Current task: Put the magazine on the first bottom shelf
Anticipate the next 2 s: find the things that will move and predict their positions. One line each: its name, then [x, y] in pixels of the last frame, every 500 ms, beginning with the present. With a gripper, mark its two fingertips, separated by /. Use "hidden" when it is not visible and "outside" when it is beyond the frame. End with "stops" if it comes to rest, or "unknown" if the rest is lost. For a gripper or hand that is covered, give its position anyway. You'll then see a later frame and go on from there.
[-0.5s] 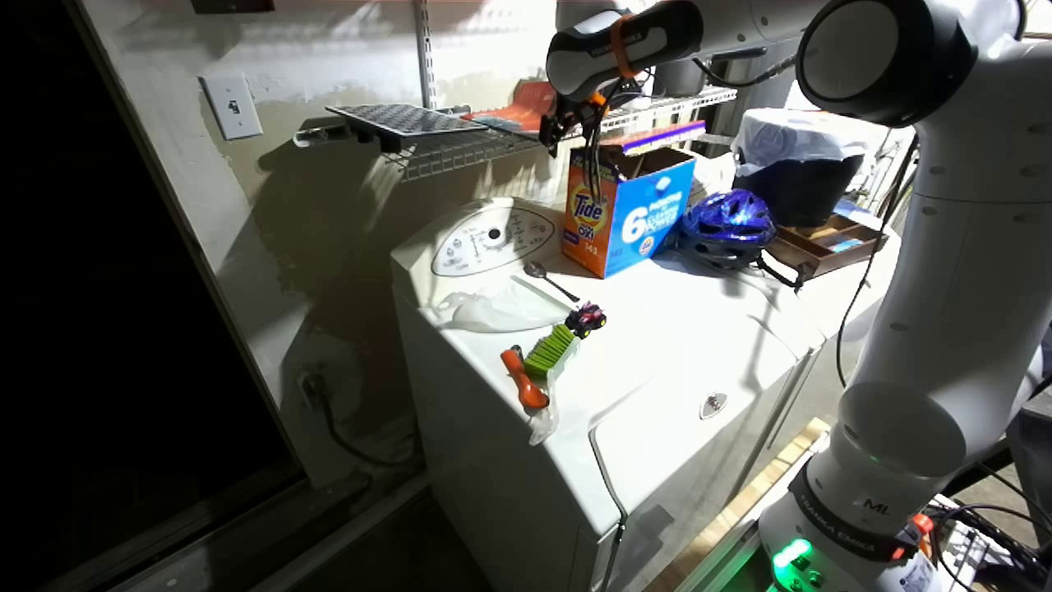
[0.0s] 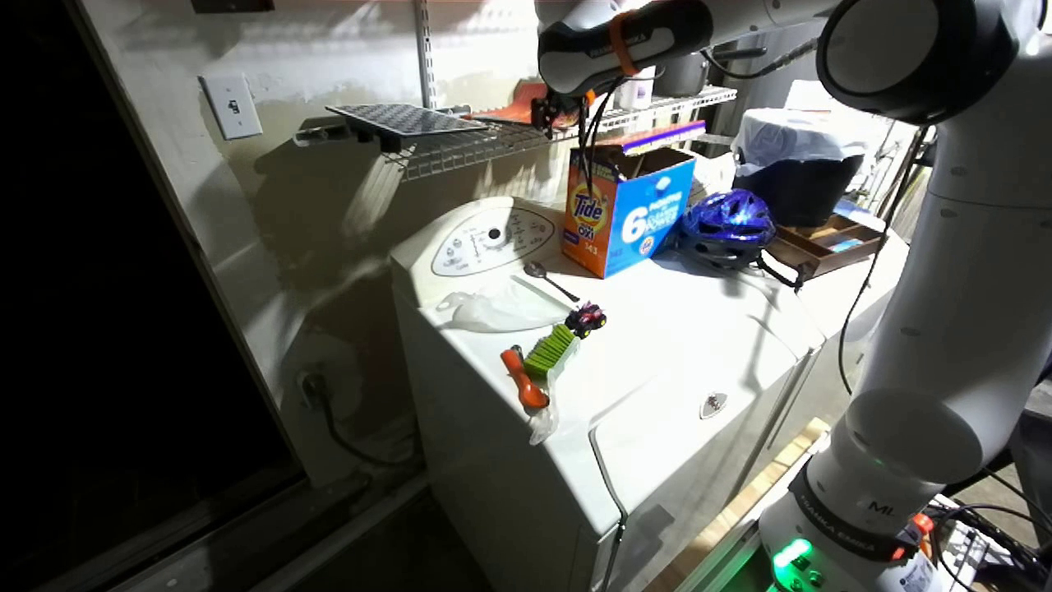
gripper: [585, 114]/[550, 134] [586, 94]/[547, 113] [583, 86]/[540, 103] stops

